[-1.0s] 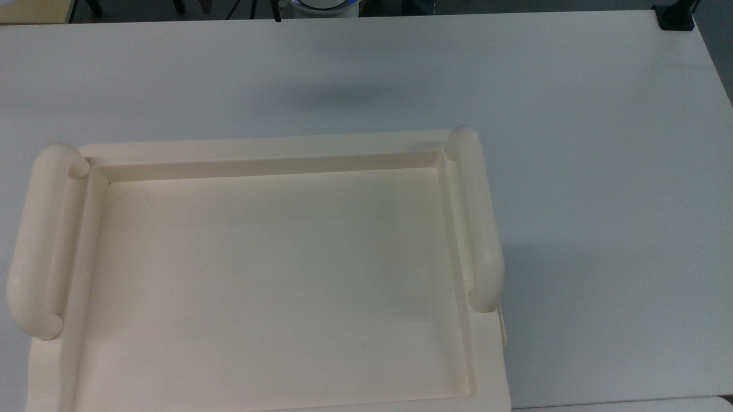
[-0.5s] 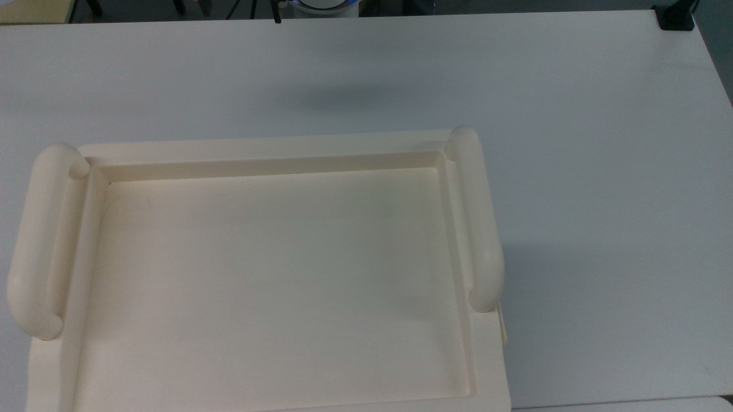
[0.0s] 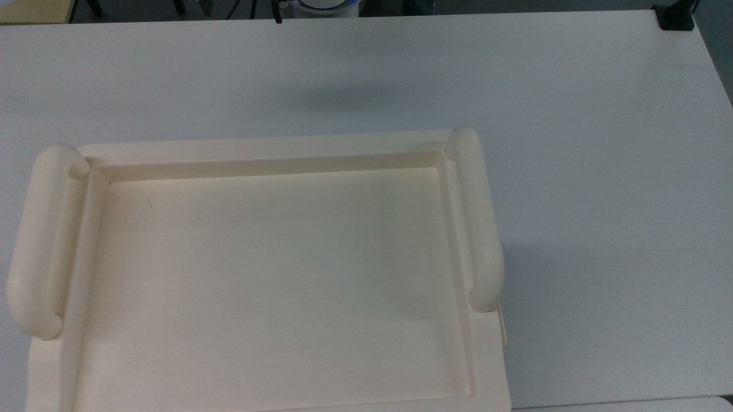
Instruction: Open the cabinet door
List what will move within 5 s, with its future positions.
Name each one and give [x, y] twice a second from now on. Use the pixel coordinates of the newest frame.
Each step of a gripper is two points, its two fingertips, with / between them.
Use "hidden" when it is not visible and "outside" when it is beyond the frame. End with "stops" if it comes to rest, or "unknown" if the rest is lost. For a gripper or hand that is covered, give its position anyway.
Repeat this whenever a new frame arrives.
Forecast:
gripper: [215, 17]/[279, 24] [220, 19]/[283, 25] [235, 29]/[298, 33] [236, 32]/[300, 30] [272, 66]/[338, 60] [311, 121]/[367, 113] [360, 175]/[409, 169] [379, 182]/[400, 180] [380, 191]/[396, 189] [376, 199]/[401, 198] [385, 199]/[399, 198]

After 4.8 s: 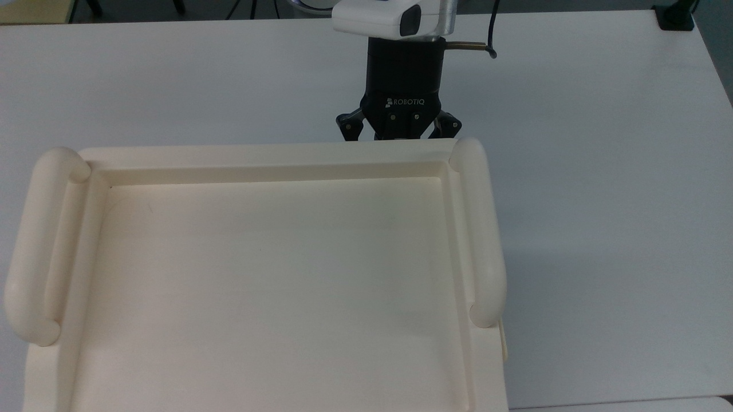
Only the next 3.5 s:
cream cabinet door: hidden hidden [265, 160] [239, 129] [218, 113] [208, 107] stops
gripper: [385, 199]/[399, 199] [384, 192]/[397, 192] [369, 146]/[381, 144] [272, 75]/[305, 70] [199, 10]/[265, 2] outside outside [201, 4]/[264, 10]

